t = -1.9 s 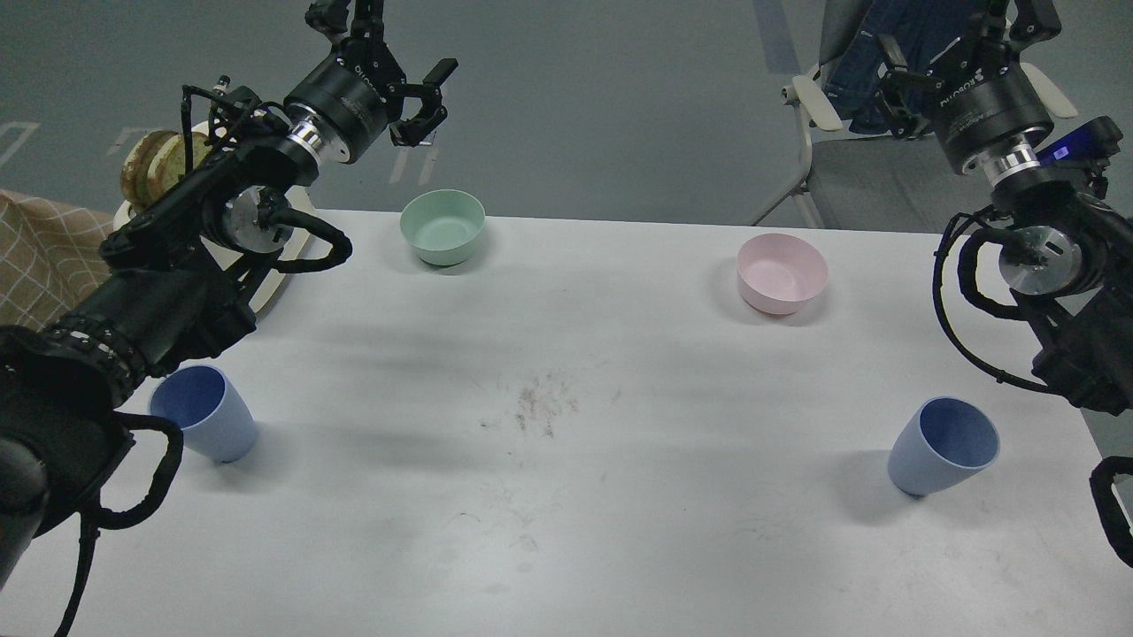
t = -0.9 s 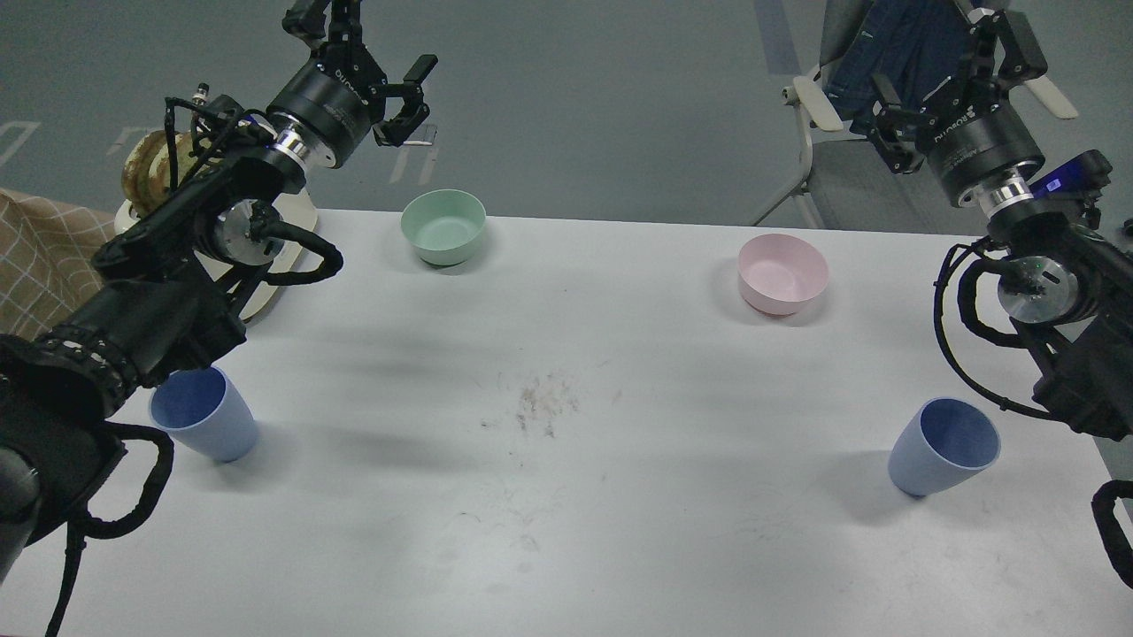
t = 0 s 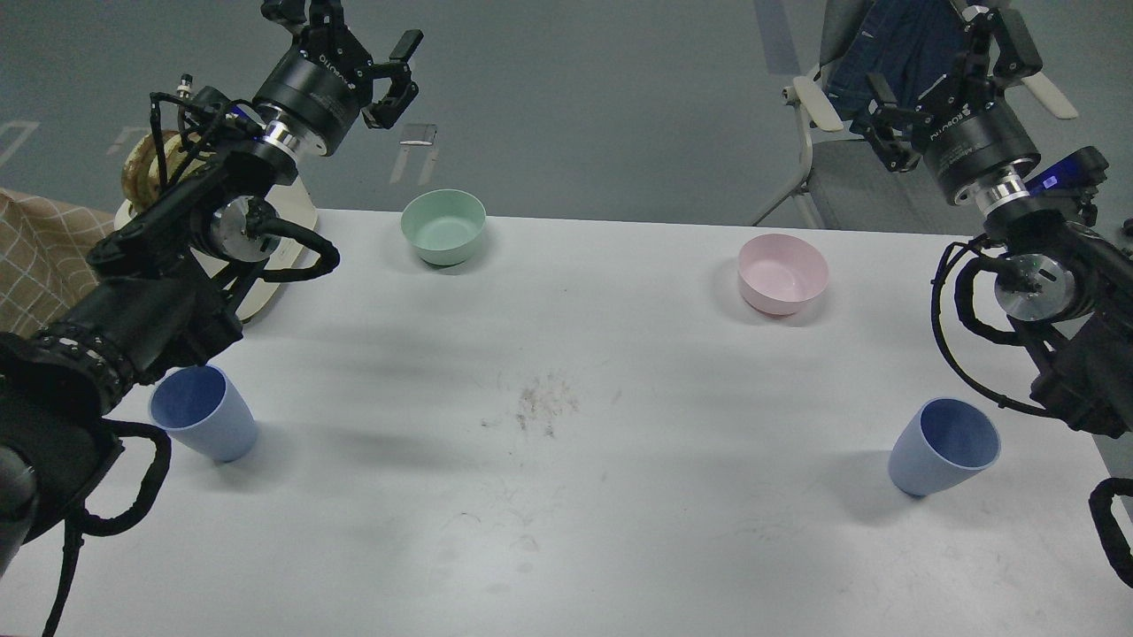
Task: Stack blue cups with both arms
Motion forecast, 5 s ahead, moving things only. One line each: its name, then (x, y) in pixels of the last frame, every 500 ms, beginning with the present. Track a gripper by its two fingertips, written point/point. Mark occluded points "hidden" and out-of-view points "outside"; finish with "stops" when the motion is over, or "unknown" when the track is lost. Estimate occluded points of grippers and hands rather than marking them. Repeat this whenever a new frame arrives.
blue cup: (204, 414) (204, 414) (204, 414) (204, 414) (204, 414) (204, 414) (204, 414) (240, 383) (424, 288) (561, 347) (598, 393)
robot's left gripper: outside/(413, 31) outside/(419, 29) outside (242, 210)/(188, 202) (171, 346)/(107, 327) (185, 376)/(134, 363) (170, 390)/(170, 390) (170, 366)/(170, 366) (367, 214)/(367, 214) (575, 315)/(575, 315) (593, 361)/(593, 361)
robot's right gripper: outside/(874, 69) outside/(873, 72) outside/(875, 71) (946, 0)/(873, 73) (943, 9)/(871, 80) (945, 14)/(873, 85) (947, 16)/(875, 87) (948, 16)/(876, 86) outside outside outside

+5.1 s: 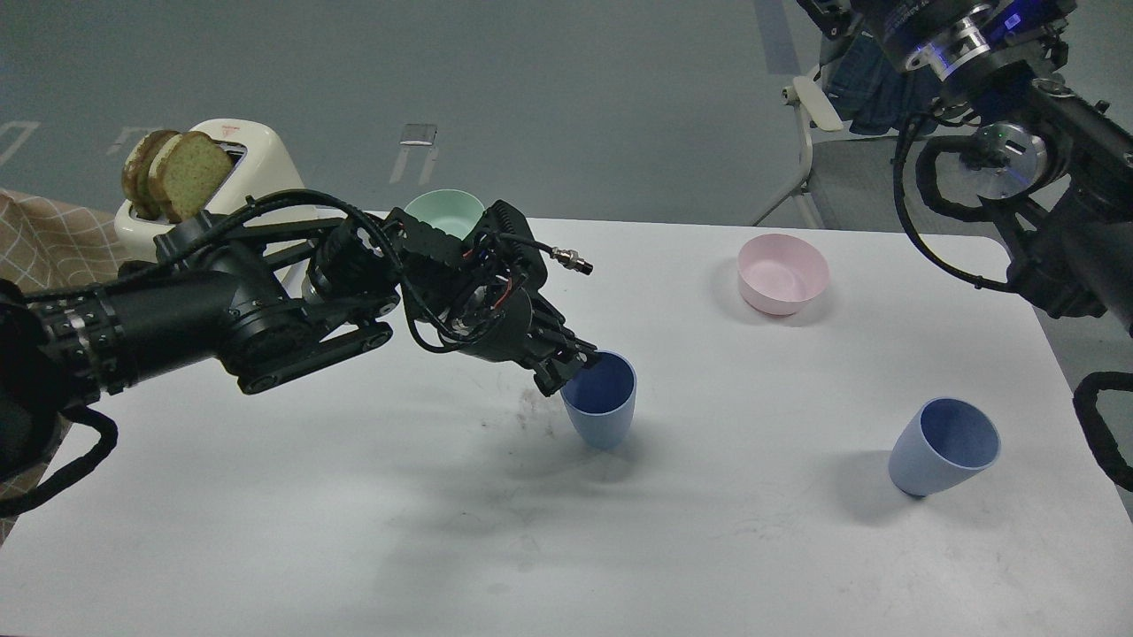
blue cup: (942, 446) (942, 446) (942, 446) (942, 446) (942, 446) (942, 448) (942, 423) (932, 255) (715, 278) (633, 330) (607, 358)
robot's left gripper: (596, 366)/(592, 357) (611, 357)/(584, 300) (629, 112)/(581, 105) (617, 40)/(573, 60) (633, 63)/(589, 83) (633, 67)/(590, 85) (632, 74)/(589, 92) (628, 75)/(584, 93) (624, 73)/(580, 90) stops
robot's right gripper: outside outside (899, 20)/(902, 88) (1005, 292)/(1055, 303) (1003, 387)/(1056, 397) (954, 420)/(970, 422) (973, 434)/(973, 434) (982, 246)/(982, 246) (740, 242)/(740, 242) (637, 302)/(637, 302) (614, 326)/(614, 326)

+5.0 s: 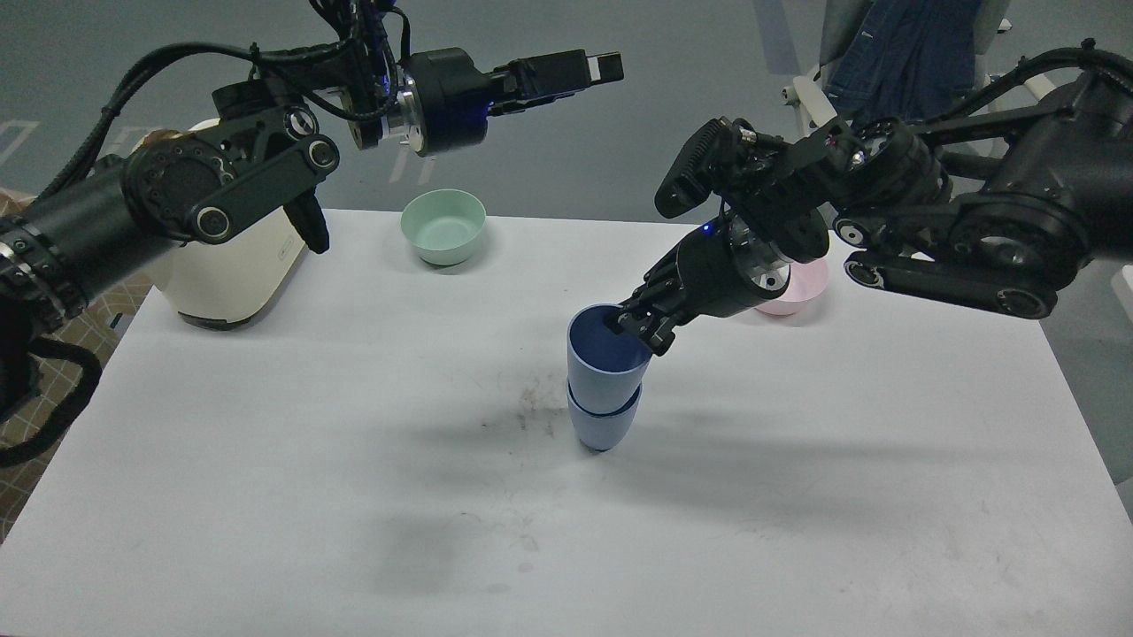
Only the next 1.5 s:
blue cup: (607, 357) (614, 361) (607, 379) (605, 380)
robot's left gripper: (618, 67)/(574, 85) (618, 67)/(574, 84) (618, 68)/(574, 85) (562, 2)/(528, 44)
robot's right gripper: (613, 325)/(613, 325) (616, 342)/(629, 318) (608, 342)/(638, 297) (661, 22)/(714, 46)

